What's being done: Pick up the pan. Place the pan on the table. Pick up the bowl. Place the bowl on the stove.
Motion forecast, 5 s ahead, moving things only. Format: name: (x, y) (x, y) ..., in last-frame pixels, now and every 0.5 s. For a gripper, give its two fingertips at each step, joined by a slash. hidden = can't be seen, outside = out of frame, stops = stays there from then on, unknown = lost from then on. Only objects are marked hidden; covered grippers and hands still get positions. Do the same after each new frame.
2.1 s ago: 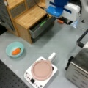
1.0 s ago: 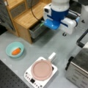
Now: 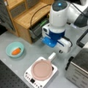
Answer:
pink pan with white handle: (42, 69) (42, 69) (42, 69) (42, 69) (42, 69) (42, 68) (41, 67) (42, 65) (43, 59) (48, 51) (53, 43)
gripper: (51, 44)/(60, 51) (48, 50)/(57, 57) (47, 52)/(55, 60) (47, 53)/(56, 60) (48, 54)/(56, 61) (50, 56)/(54, 59) (51, 56)/(53, 58) (51, 54)/(53, 55) (52, 48)/(54, 50) (55, 38)/(57, 39) (61, 31)/(63, 32)

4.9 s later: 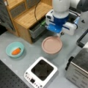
pink pan with white handle: (53, 44) (57, 41) (54, 44) (53, 47) (53, 49) (53, 49) stops
gripper: (59, 32)/(62, 33) (63, 30)/(65, 31) (61, 34)/(63, 35) (59, 38)/(61, 39) (59, 40)/(61, 41) (59, 40)/(61, 41) (56, 38)/(63, 42) (55, 37)/(64, 41) (53, 35)/(62, 40) (49, 34)/(58, 40) (46, 33)/(55, 39)

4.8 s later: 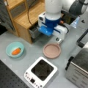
orange toy carrot: (16, 52) (16, 52) (16, 52) (16, 52) (16, 52) (16, 52) (16, 52) (16, 52) (16, 51) (17, 49) (17, 48)
gripper: (47, 33)/(57, 39) (43, 31)/(52, 37) (34, 30)/(44, 36) (23, 27)/(34, 33) (15, 29)/(25, 35) (8, 34)/(18, 40) (5, 37)/(14, 43) (3, 40)/(12, 45) (5, 45)/(13, 51) (4, 43)/(13, 49) (5, 44)/(13, 49)

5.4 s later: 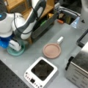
teal bowl: (16, 48) (16, 48) (17, 49) (17, 50) (18, 50) (19, 53) (21, 55) (24, 57) (26, 60) (30, 64) (34, 66)
orange toy carrot: hidden hidden (19, 49) (19, 50) (20, 50) (21, 54) (22, 60) (24, 62) (27, 65) (30, 69) (35, 72)
gripper: (6, 44)/(15, 49) (8, 45)/(15, 49) (10, 46)/(13, 48) (11, 47)/(12, 47) (12, 46)/(12, 46) (13, 48)/(14, 48) (16, 49)/(16, 49) (17, 50)/(17, 50) (21, 53)/(21, 54) (25, 57)/(25, 57) (29, 59)/(29, 59)

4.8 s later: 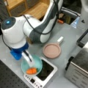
teal bowl: (32, 65) (38, 67) (43, 68) (43, 67) (42, 67) stops
orange toy carrot: (32, 71) (38, 73) (43, 75) (42, 73) (42, 72) (41, 69) (41, 68) stops
gripper: (27, 58)/(27, 58) (33, 60)/(33, 61) (38, 61)/(38, 62) (38, 61)/(38, 62) (36, 59)/(37, 60) (32, 56)/(38, 62) (31, 55)/(38, 63) (30, 49)/(38, 57) (34, 42)/(42, 51) (41, 35)/(50, 42) (48, 30)/(57, 37)

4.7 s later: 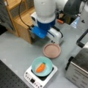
gripper: (43, 33)/(52, 41) (51, 28)/(60, 35) (59, 28)/(68, 34) (58, 31)/(67, 36) (54, 34)/(63, 39) (54, 36)/(63, 41) (54, 38)/(62, 44) (54, 38)/(62, 44) (54, 39)/(62, 44) (55, 39)/(63, 44) (57, 40)/(63, 44)

